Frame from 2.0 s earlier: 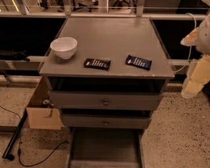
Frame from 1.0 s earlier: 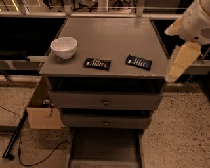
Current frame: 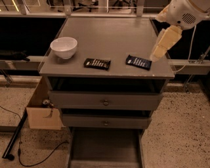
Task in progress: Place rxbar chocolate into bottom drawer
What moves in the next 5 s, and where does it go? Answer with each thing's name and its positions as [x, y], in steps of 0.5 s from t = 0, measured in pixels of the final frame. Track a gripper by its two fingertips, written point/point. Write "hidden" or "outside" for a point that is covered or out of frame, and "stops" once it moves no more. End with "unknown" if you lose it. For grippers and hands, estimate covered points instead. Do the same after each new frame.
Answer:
gripper with yellow fingers: [153, 59]/[156, 19] [145, 59]/[156, 23] [137, 58]/[156, 28] [131, 58]/[154, 31] [127, 58]/[148, 28] [121, 58]/[138, 26] [117, 58]/[130, 26] [112, 60]/[123, 28] [109, 63]/[120, 32] [103, 65]/[113, 35] [100, 66]/[109, 36]

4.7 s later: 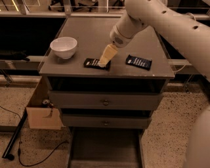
black chocolate rxbar: [97, 64] [97, 64] [97, 64] [97, 64] [97, 64] [97, 64] [97, 64] [95, 66] [95, 67] [98, 63] [109, 49]
gripper with yellow fingers: [101, 65]/[111, 35] [99, 66]/[108, 37] [98, 67]/[106, 38] [100, 73]/[108, 45] [101, 77]/[107, 54] [101, 76]/[106, 58] [101, 75]/[105, 60] [101, 75]/[103, 65] [101, 75]/[103, 65] [104, 70]/[107, 61] [115, 54]/[117, 46]

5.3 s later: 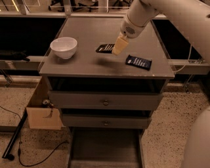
black chocolate rxbar: [109, 49] [112, 53] [116, 60] [118, 75] [119, 83] [118, 86] [119, 95] [119, 104] [119, 107] [120, 125] [115, 138]
gripper with yellow fingers: [115, 54]/[117, 46] [118, 59]/[121, 49] [122, 68]/[126, 57] [124, 85]/[128, 73] [124, 94]/[129, 80] [123, 96]/[128, 83] [123, 104]/[129, 93] [123, 114]/[129, 102] [123, 118]/[129, 107] [122, 135]/[128, 125] [117, 149]/[124, 139]

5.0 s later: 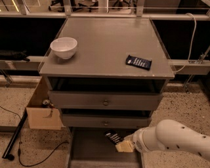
black chocolate rxbar: [115, 138] [113, 142] [111, 147] [108, 152] [108, 150] [110, 145] [110, 143] [108, 144] [106, 146] [109, 148] [112, 150]
gripper with yellow fingers: [117, 149]/[124, 139] [115, 152]/[121, 142] [113, 156]/[119, 147] [111, 160]/[116, 152] [111, 157]/[116, 150] [112, 152]/[117, 144] [112, 150]/[116, 142] [110, 151]/[114, 144] [108, 153]/[112, 145] [111, 155]/[115, 148] [114, 158]/[119, 150]

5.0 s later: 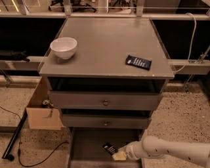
black chocolate rxbar: [112, 150] [110, 149] [109, 148] [110, 150] [110, 155] [110, 159] [109, 156] [110, 145] [109, 143] [108, 151] [108, 163]
gripper with yellow fingers: [114, 158]/[119, 150] [112, 157]/[117, 149] [112, 156]/[116, 148] [112, 156]/[117, 149] [113, 162]/[117, 155] [112, 167]/[117, 159] [111, 163]/[116, 155] [112, 151]/[115, 144] [112, 148]/[115, 142] [111, 156]/[114, 149] [111, 167]/[114, 162]

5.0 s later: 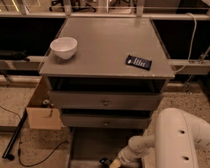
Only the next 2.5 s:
gripper with yellow fingers: [111, 167]/[114, 162] [111, 167]/[114, 163] [112, 167]/[115, 164] [112, 167]/[115, 163] [112, 167]/[116, 160] [112, 167]/[117, 158]

